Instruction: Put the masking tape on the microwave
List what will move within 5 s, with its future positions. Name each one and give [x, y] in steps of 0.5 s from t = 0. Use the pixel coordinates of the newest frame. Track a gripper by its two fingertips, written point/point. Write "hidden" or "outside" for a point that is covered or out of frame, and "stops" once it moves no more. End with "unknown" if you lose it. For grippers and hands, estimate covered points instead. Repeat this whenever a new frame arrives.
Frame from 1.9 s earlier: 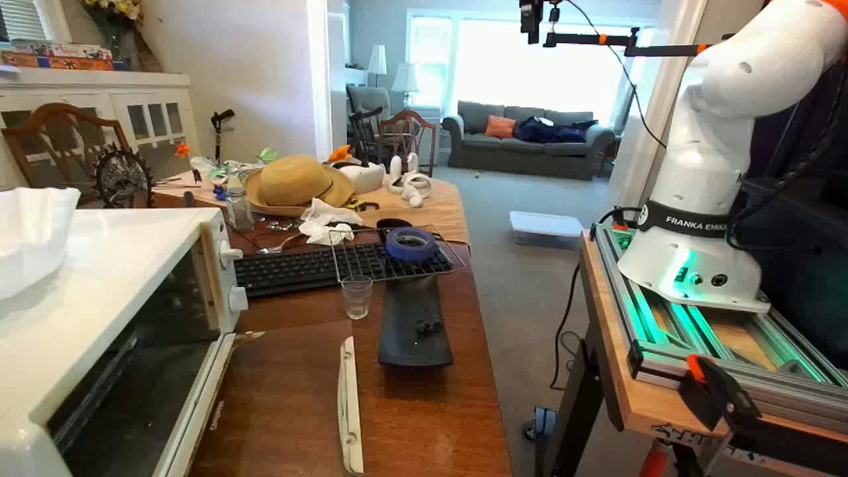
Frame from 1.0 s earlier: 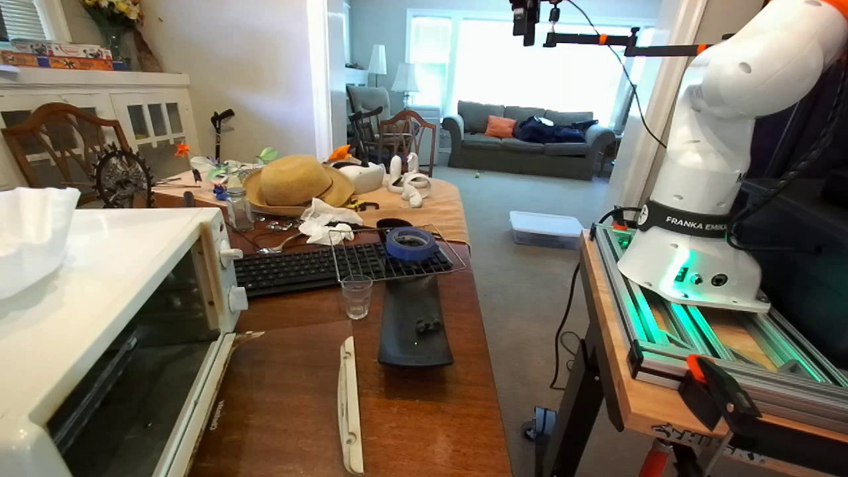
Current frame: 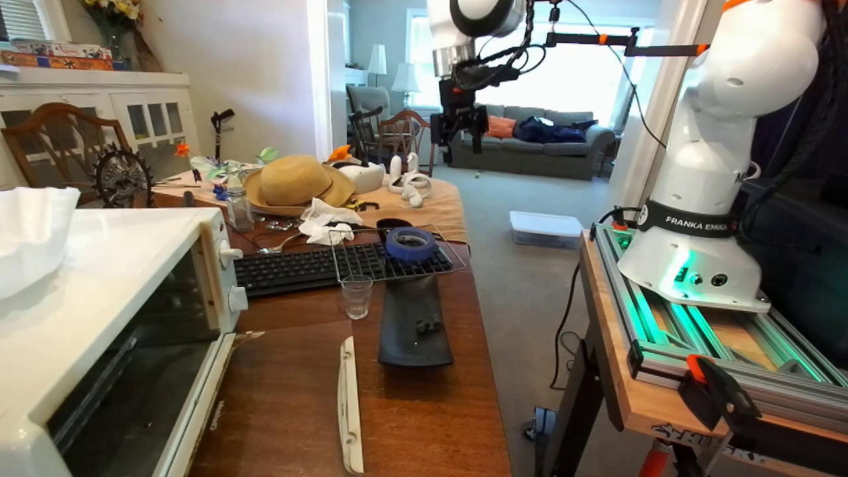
blue masking tape roll: [411, 244] [411, 244] [411, 244] [411, 244] [411, 244] [411, 244] [414, 245] [402, 230] [378, 202] [355, 174] [349, 168]
gripper: [476, 154]/[450, 163] [479, 192]/[451, 207] [478, 193]/[450, 208] [458, 208]/[432, 225] [432, 225]/[406, 243] [434, 226]/[407, 242] [437, 237]/[420, 247] [433, 242]/[427, 245] [426, 217]/[419, 221] [385, 180]/[379, 184] [372, 168]/[365, 172]

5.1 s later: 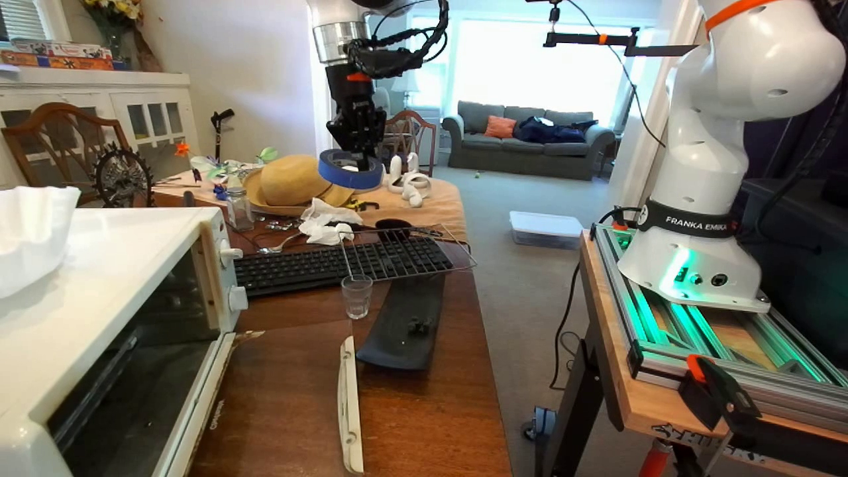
blue masking tape roll: [350, 168] [309, 137] [254, 146] [232, 165] [239, 164] [234, 159] [200, 156] [184, 184] [164, 198] [154, 205] [154, 209]
gripper: [372, 169]/[365, 172] [330, 136]/[324, 138] [272, 148]/[268, 151] [236, 175]/[235, 178] [240, 170]/[244, 171] [233, 165]/[237, 167] [210, 158]/[210, 162] [201, 192]/[201, 197] [172, 188]/[173, 194] [156, 183]/[159, 194] [140, 157]/[149, 183]

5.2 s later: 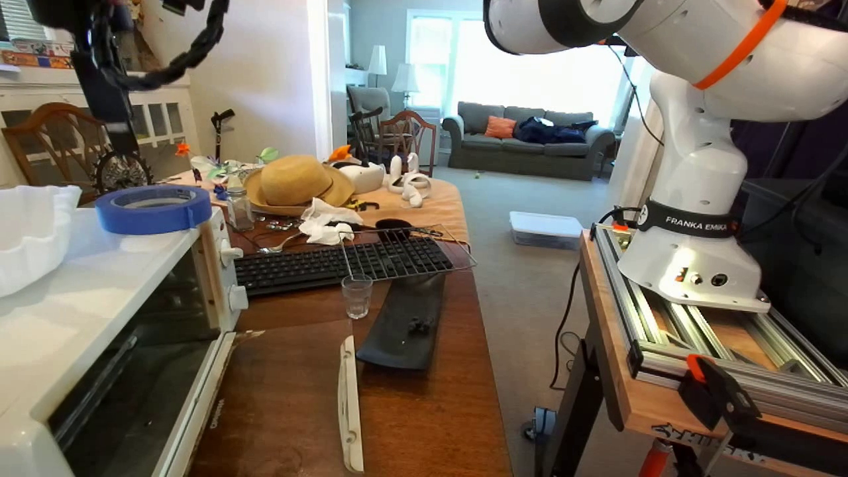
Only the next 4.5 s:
gripper: [126, 120]/[130, 150] [158, 52]/[130, 73] [179, 61]/[143, 79] [200, 52]/[152, 66] [240, 64]/[185, 74] [250, 89]/[187, 92] [273, 99]/[214, 103] [273, 99]/[215, 103] [299, 98]/[244, 110] [304, 102]/[250, 117]

